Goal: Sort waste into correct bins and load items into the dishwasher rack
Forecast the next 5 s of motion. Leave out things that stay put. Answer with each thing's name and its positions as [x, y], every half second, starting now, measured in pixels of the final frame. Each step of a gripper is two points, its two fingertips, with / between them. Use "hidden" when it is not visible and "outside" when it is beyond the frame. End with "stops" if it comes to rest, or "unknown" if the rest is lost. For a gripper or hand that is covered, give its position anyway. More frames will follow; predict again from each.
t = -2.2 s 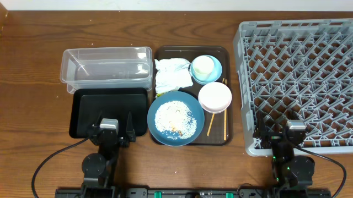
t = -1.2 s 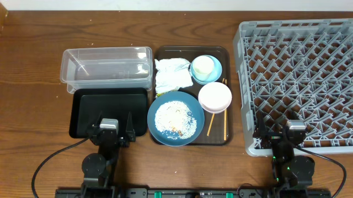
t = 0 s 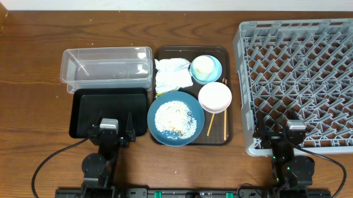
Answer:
robot's left gripper: [101, 112]/[129, 115] [101, 112]/[129, 115] [103, 111]/[130, 115] [118, 113]/[143, 121] [126, 113]/[150, 118] [138, 95]/[155, 90] [159, 82]/[160, 82] [154, 70]/[172, 70] [160, 73]/[177, 74] [159, 72]/[180, 72] [161, 70]/[179, 70]

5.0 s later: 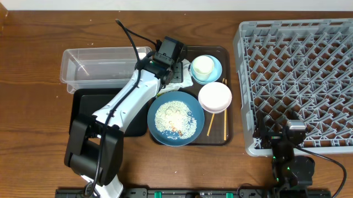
crumpled white napkin: [173, 75] [173, 75] [173, 75] [174, 74] [175, 70] [177, 60] [177, 57] [177, 63] [176, 70] stops
yellow snack wrapper: [168, 86] [168, 86] hidden hidden hidden hidden [173, 79] [174, 80] stops
robot's left gripper: [161, 70]/[179, 70] [164, 74]/[181, 75] [165, 78]/[181, 78] [166, 79]/[180, 80] [166, 81]/[180, 81] [173, 76]/[174, 76] [171, 56]/[172, 56] [169, 62]/[170, 62] [170, 73]/[174, 73] [170, 67]/[176, 67] [172, 63]/[175, 63]

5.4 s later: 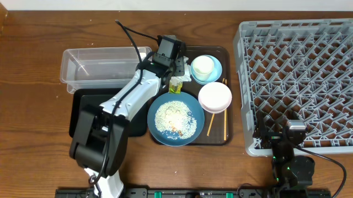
crumpled white napkin: [176, 69] [177, 69] [177, 68] [178, 61] [177, 47] [173, 42] hidden hidden [112, 70] stops
robot's left gripper: [168, 61]/[181, 61] [170, 68]/[182, 69] [172, 67]/[180, 68] [176, 67]/[177, 67] [175, 43]/[176, 43] [146, 43]/[146, 43] [97, 55]/[98, 55] [99, 60]/[100, 60] [98, 63]/[108, 60] [106, 56]/[115, 53] [156, 64]/[165, 63]

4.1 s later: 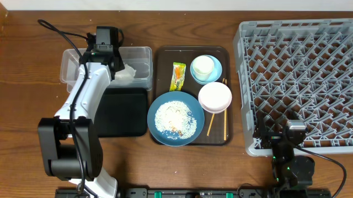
robot's left gripper: [98, 63]/[108, 60] [114, 51]/[124, 48] [161, 66]/[170, 66] [178, 81]/[188, 82] [174, 74]/[188, 75] [167, 77]/[188, 79] [167, 78]/[189, 80] [171, 78]/[183, 79] [175, 79]/[179, 79] [178, 60]/[179, 60] [151, 56]/[151, 56]

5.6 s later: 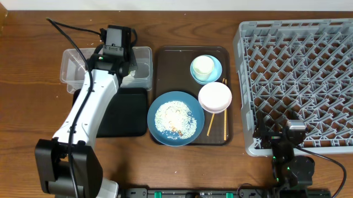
robot's left gripper: [118, 58]/[119, 57] [119, 56]/[119, 56] [120, 59]/[122, 58] [122, 64]/[124, 63] [118, 63]/[127, 61] [114, 66]/[126, 63] [148, 110]/[149, 110] [180, 135]/[182, 135] [196, 122]/[221, 131] [200, 129]/[213, 134] [201, 129]/[212, 133]

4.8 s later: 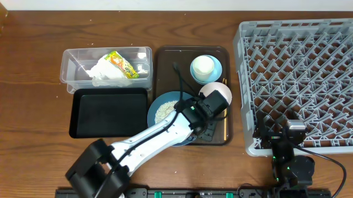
robot's left gripper: [199, 129]/[212, 134] [199, 127]/[210, 131] [201, 127]/[209, 129] [201, 127]/[209, 130] [204, 128]/[210, 130] [203, 129]/[209, 131] [204, 129]/[209, 131] [205, 129]/[206, 129] stops

